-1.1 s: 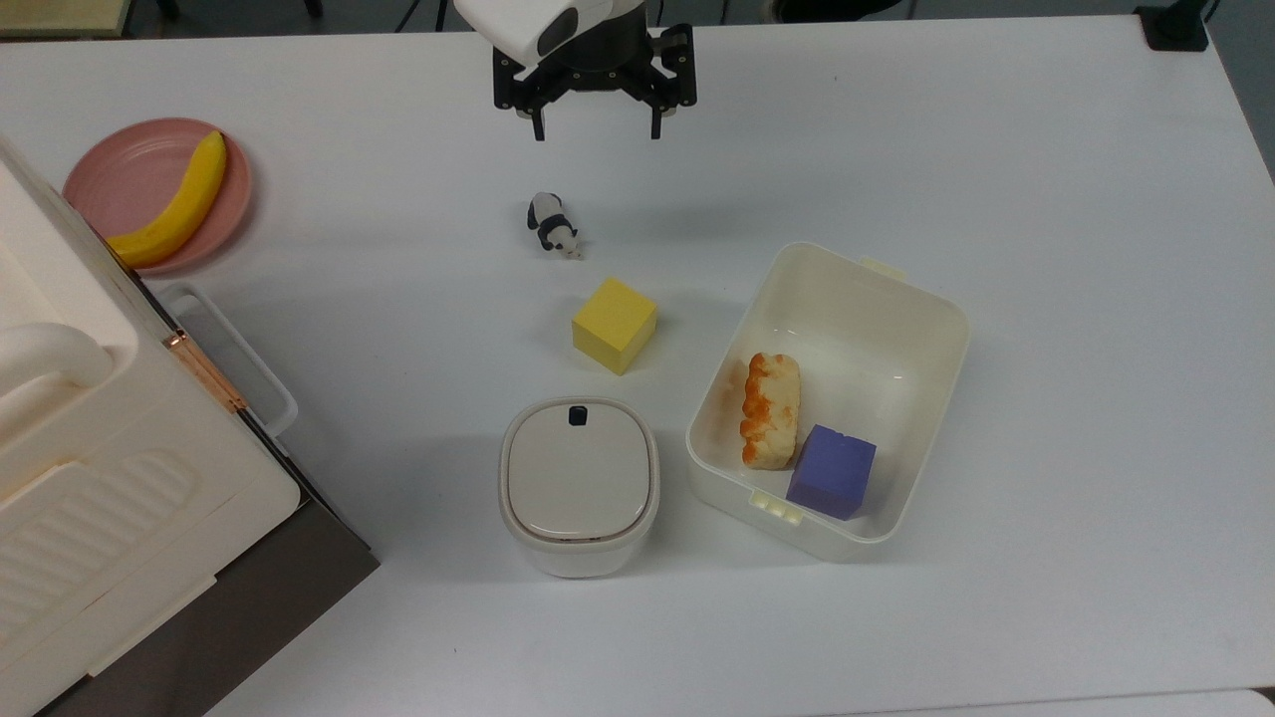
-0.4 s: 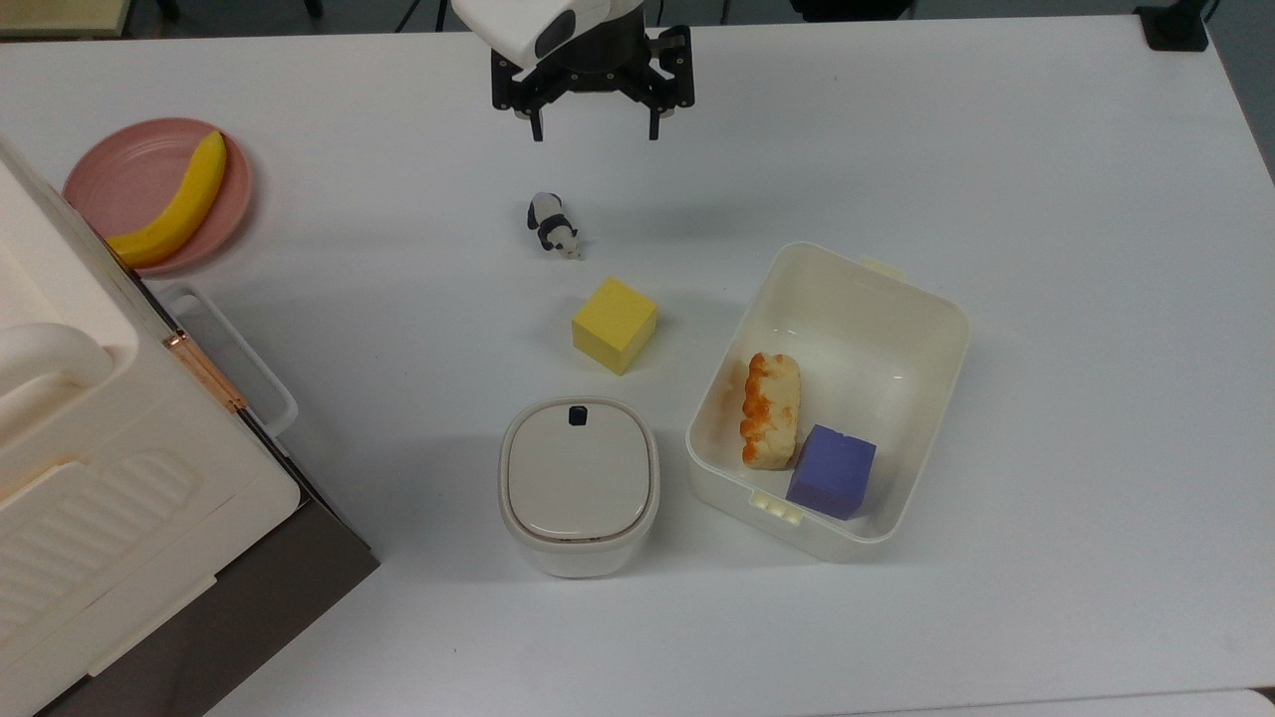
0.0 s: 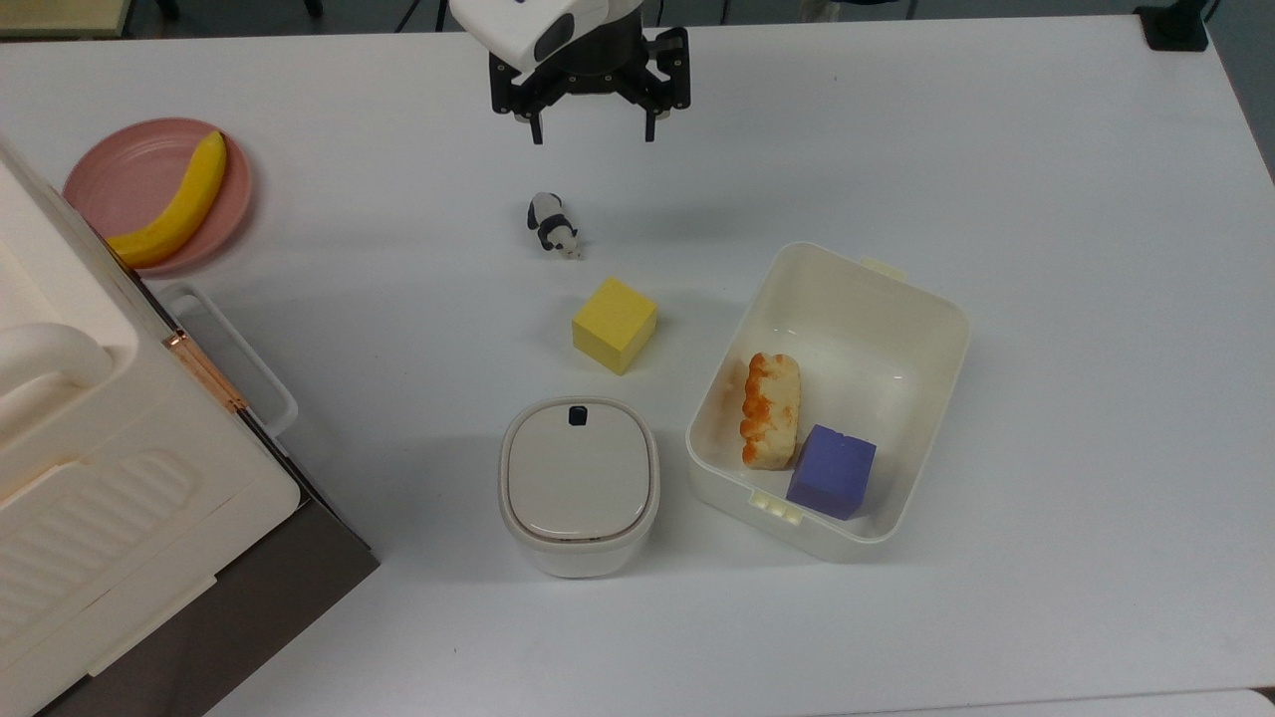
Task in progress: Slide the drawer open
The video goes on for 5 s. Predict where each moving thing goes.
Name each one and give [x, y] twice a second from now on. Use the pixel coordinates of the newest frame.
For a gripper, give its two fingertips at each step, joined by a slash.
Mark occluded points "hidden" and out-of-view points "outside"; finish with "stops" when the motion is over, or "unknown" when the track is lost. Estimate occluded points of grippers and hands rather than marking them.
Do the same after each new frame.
wooden drawer with white handle: [120, 436] [120, 436] [120, 436] [120, 436] [120, 436] [120, 436] [120, 436] [123, 433] [157, 414] [224, 379] [257, 366]
gripper: [542, 136]/[646, 134] [548, 148]/[627, 144] [443, 190]/[513, 173] [321, 299]/[393, 286] [262, 356]/[334, 347] [257, 362]/[329, 355] [203, 354]/[283, 350] [232, 364]/[306, 357] [287, 352]/[354, 338] [349, 319]/[412, 301] [398, 314]/[462, 291]

